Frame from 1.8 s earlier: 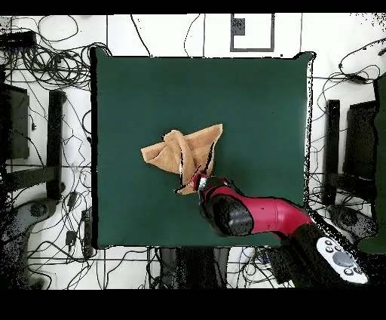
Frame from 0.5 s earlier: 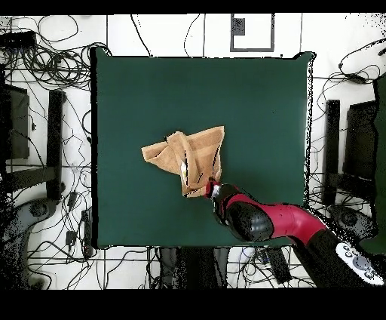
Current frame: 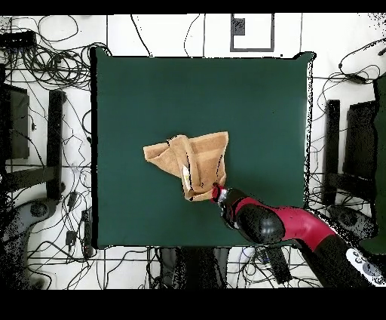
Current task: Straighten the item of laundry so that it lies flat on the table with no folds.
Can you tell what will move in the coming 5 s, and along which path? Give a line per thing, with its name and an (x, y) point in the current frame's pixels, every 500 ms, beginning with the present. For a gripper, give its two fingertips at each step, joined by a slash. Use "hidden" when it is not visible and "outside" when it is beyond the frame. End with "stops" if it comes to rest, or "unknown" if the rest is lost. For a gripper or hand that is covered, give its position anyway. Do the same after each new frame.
tan towel: (192, 162) (194, 167) (194, 169) (194, 169) (197, 167) (199, 165) (200, 164) (201, 163) (203, 162) stops
gripper: (216, 184)/(216, 184) (218, 190)/(218, 190) (215, 193)/(215, 193) (216, 192)/(216, 192) (222, 187)/(222, 187) (229, 182)/(229, 182) (231, 179)/(231, 179) (234, 176)/(234, 176) (235, 173)/(235, 173) (236, 170)/(236, 170) (233, 167)/(233, 167)

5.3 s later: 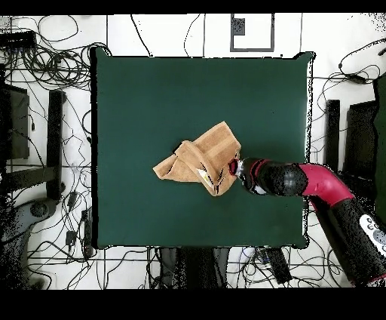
tan towel: (203, 159) (203, 159) (203, 158) (203, 158) (206, 158) (212, 159) (216, 160) stops
gripper: (232, 164)/(232, 164) (232, 163)/(232, 163) (234, 162)/(234, 162) (236, 163)/(236, 163) (240, 164)/(240, 164) (249, 165)/(249, 165) (254, 165)/(254, 165) (249, 164)/(259, 166) (253, 163)/(263, 165) (263, 161)/(274, 163) (279, 152)/(291, 154)

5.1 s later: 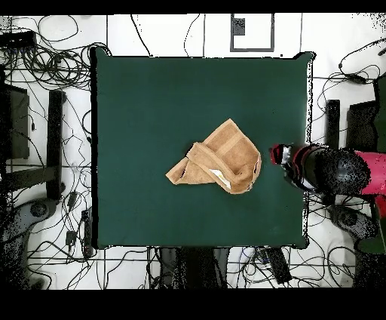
gripper: (277, 149)/(290, 151) (246, 139)/(260, 139) (230, 146)/(244, 145) (234, 154)/(248, 153) (235, 154)/(249, 154) (236, 155)/(249, 154) (239, 161)/(252, 160) (242, 165)/(256, 165) (247, 167)/(260, 167) (246, 168)/(259, 169) (238, 170)/(250, 171)

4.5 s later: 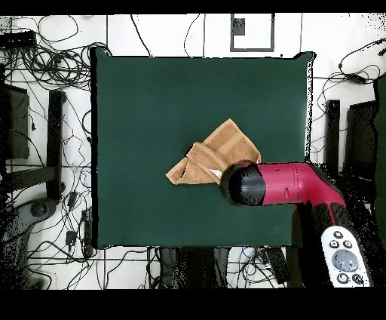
gripper: (246, 168)/(259, 169) (238, 170)/(250, 171) (230, 172)/(243, 173) (233, 175)/(246, 176) (234, 174)/(246, 176) (237, 178)/(249, 180) (235, 182)/(247, 184) (235, 183)/(247, 185) (235, 184)/(246, 185) (231, 188)/(242, 189) (230, 190)/(242, 192)

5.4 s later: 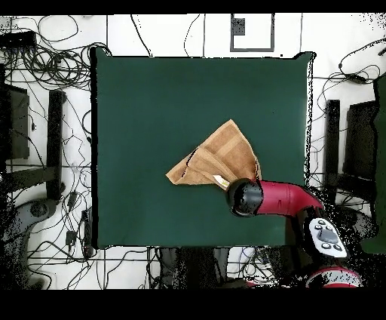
gripper: (238, 192)/(250, 194) (246, 195)/(258, 197) (252, 195)/(263, 198) (252, 193)/(263, 196) (253, 191)/(264, 195) (259, 187)/(270, 191) (264, 184)/(275, 188) (265, 182)/(276, 186) (265, 180)/(276, 184) (261, 169)/(273, 173) (248, 161)/(260, 164)

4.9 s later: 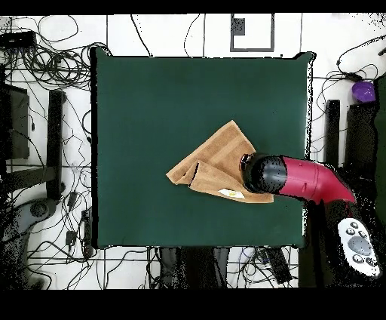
gripper: (255, 163)/(267, 167) (237, 159)/(249, 162) (228, 156)/(240, 158) (232, 149)/(243, 151) (230, 144)/(242, 147) (226, 139)/(237, 142) (223, 131)/(235, 133) (226, 127)/(237, 130) (225, 121)/(237, 124) (226, 115)/(237, 119) (230, 114)/(241, 117)

